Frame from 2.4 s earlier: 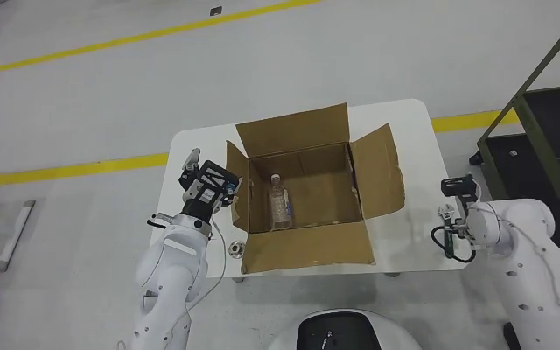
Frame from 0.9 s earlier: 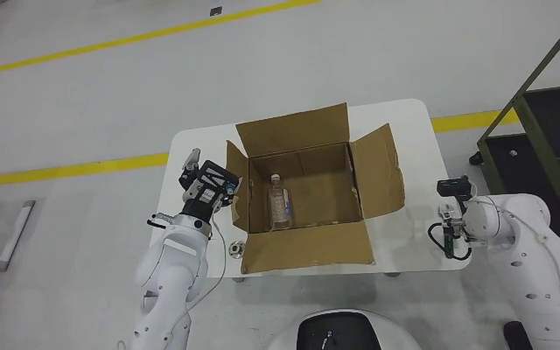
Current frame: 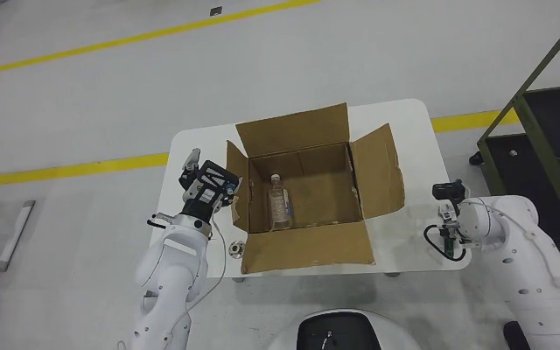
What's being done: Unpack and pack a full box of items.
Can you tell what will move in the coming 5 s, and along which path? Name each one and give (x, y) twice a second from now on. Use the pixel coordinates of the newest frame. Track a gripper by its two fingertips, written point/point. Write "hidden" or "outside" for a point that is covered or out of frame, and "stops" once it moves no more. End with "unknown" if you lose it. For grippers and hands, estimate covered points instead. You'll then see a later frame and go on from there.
green-handled wrench: (448, 231) (448, 231) (448, 231) (448, 219) (435, 180) (387, 181) (367, 182) (313, 182) (306, 199) (306, 204) (310, 206)
robot's right gripper: (440, 236)/(463, 235) (438, 236)/(459, 236) (439, 237)/(457, 236) (446, 230)/(449, 230) (437, 181)/(440, 182) (379, 188)/(380, 188) (367, 185)/(369, 185) (308, 187)/(311, 187) (303, 201)/(305, 201) (285, 201)/(307, 200) (298, 158)/(298, 158)

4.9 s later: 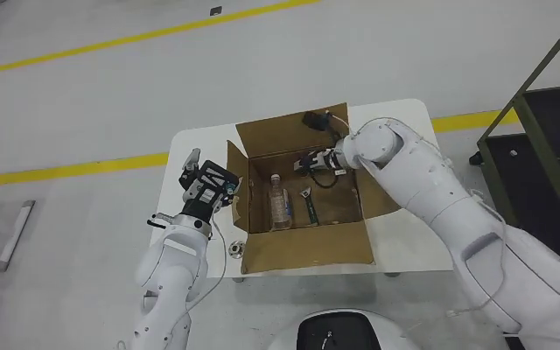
cardboard box: (306, 189) (306, 189) (306, 189) (309, 188) (322, 184) (338, 181) stops
green-handled wrench: (310, 206) (310, 206) (310, 206) (312, 206) (322, 204) (335, 200) stops
clear plastic bottle: (279, 203) (279, 203) (279, 203) (281, 203) (290, 201) (307, 197) stops
robot's left gripper: (190, 149)/(242, 180) (190, 149)/(243, 180) (189, 149)/(243, 180) (189, 149)/(243, 180) (189, 149)/(243, 180) (189, 149)/(243, 180) (189, 152)/(241, 182) (199, 198)/(246, 222) (207, 207)/(252, 226) (220, 232)/(260, 243) (215, 247)/(256, 251)
robot's right gripper: (292, 168)/(295, 169) (348, 145)/(348, 145) (417, 150)/(434, 163) (369, 174)/(387, 183) (394, 168)/(394, 168) (414, 160)/(418, 164) (416, 134)/(439, 140) (376, 150)/(390, 150) (363, 161)/(369, 161) (357, 164)/(365, 164) (353, 166)/(361, 166)

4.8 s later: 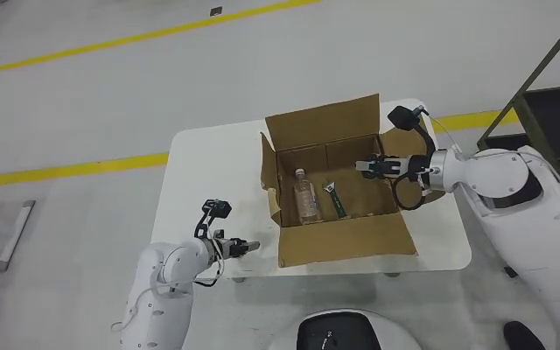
robot's left gripper: (220, 238)/(261, 245) (218, 249)/(259, 254) (225, 245)/(252, 247) (224, 246)/(251, 247) (226, 248)/(248, 249) (226, 249)/(249, 250) (228, 249)/(247, 249) (230, 250)/(244, 250) (230, 250)/(244, 250) (232, 251)/(241, 251) (230, 241)/(239, 241)
robot's right gripper: (353, 166)/(361, 167) (354, 166)/(360, 167) (357, 165)/(361, 165) (358, 163)/(362, 163) (358, 162)/(361, 163) (360, 161)/(363, 162) (362, 161)/(364, 161) (365, 160)/(366, 160) (367, 161)/(368, 161) (370, 162)/(371, 163) (375, 162)/(376, 162)

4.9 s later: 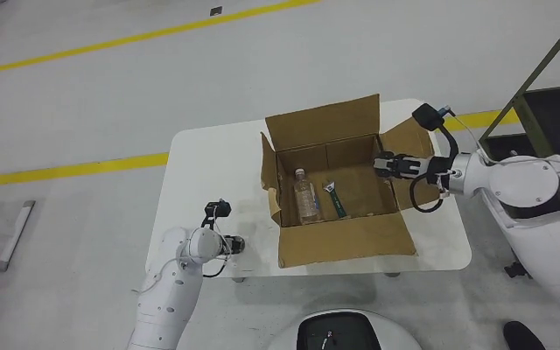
cardboard box: (341, 181) (341, 181) (341, 181) (326, 182) (305, 183) stops
green-handled wrench: (336, 200) (336, 200) (336, 200) (325, 201) (309, 202) (307, 203) (305, 205) (304, 205) (304, 205) hidden hidden
round metal flange: (236, 245) (233, 231) (232, 229) (224, 220) (216, 205) (228, 191) (240, 177) (254, 171) (309, 178) (322, 182) (326, 183)
clear plastic bottle: (305, 197) (305, 197) (305, 197) (292, 198) (276, 199) (280, 199) (284, 199) (284, 199) (284, 199) hidden hidden
robot's left gripper: (231, 245)/(240, 245) (225, 228)/(235, 229) (226, 230)/(235, 230) (226, 229)/(235, 229) (198, 203)/(208, 202) (203, 179)/(214, 179) (236, 174)/(247, 177) (245, 172)/(257, 175) (307, 175)/(318, 182) (312, 178)/(323, 185) (313, 176)/(322, 183)
robot's right gripper: (373, 163)/(373, 164) (414, 135)/(414, 135) (425, 151)/(431, 163) (402, 167)/(403, 167) (374, 173)/(374, 173) (366, 171)/(371, 176) (368, 167)/(380, 180) (376, 162)/(388, 177) (396, 150)/(412, 172) (411, 141)/(414, 142) (405, 146)/(405, 146)

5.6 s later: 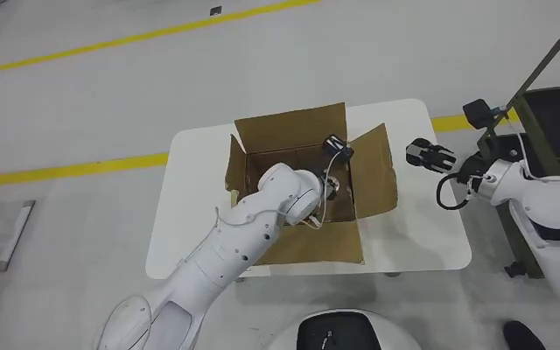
cardboard box: (303, 185) (303, 185) (303, 185) (309, 182) (326, 179) (334, 178) stops
green-handled wrench: hidden hidden (304, 204) (310, 202) (324, 199) (332, 198) stops
round metal flange: (331, 185) (338, 214) (340, 218) (346, 216) (361, 213) (369, 213) (369, 213) (369, 213) (369, 213) (369, 213) hidden
clear plastic bottle: hidden hidden (284, 198) (287, 196) (297, 194) (303, 193) stops
robot's left gripper: (325, 179)/(333, 186) (314, 158)/(353, 191) (281, 134)/(333, 167) (232, 143)/(291, 166) (236, 142)/(294, 168) (237, 143)/(295, 170) (237, 143)/(295, 170) (237, 143)/(295, 170) (237, 143)/(295, 170) (237, 143)/(295, 170) (219, 145)/(257, 158)
robot's right gripper: (406, 148)/(406, 148) (397, 156)/(402, 160) (383, 160)/(389, 173) (380, 166)/(380, 166) (409, 166)/(409, 166) (411, 160)/(412, 162) (431, 134)/(463, 139) (440, 135)/(475, 141) (468, 124)/(507, 132) (409, 146)/(409, 145) (379, 155)/(380, 155)

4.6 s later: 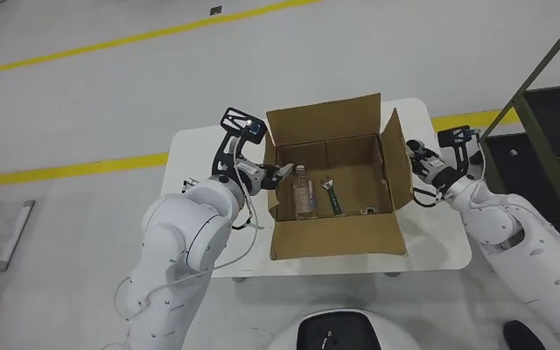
cardboard box: (335, 178) (335, 178) (335, 178) (335, 178) (335, 178) (335, 178) (335, 178) (333, 179) (323, 181) stops
robot's left gripper: (237, 143)/(295, 170) (227, 151)/(250, 159) (273, 164)/(274, 164) (311, 173)/(311, 174) (313, 184)/(313, 184) (313, 190)/(313, 190) (299, 166)/(323, 194) (259, 149)/(304, 186) (250, 144)/(297, 180) (240, 134)/(290, 164) (240, 133)/(290, 164)
robot's right gripper: (402, 146)/(402, 146) (374, 159)/(374, 159) (372, 168)/(373, 168) (432, 110)/(433, 110) (446, 115)/(447, 115) (436, 120)/(437, 120) (422, 132)/(423, 132) (383, 158)/(383, 158) (402, 124)/(402, 124) (396, 82)/(396, 82) (365, 91)/(365, 91)

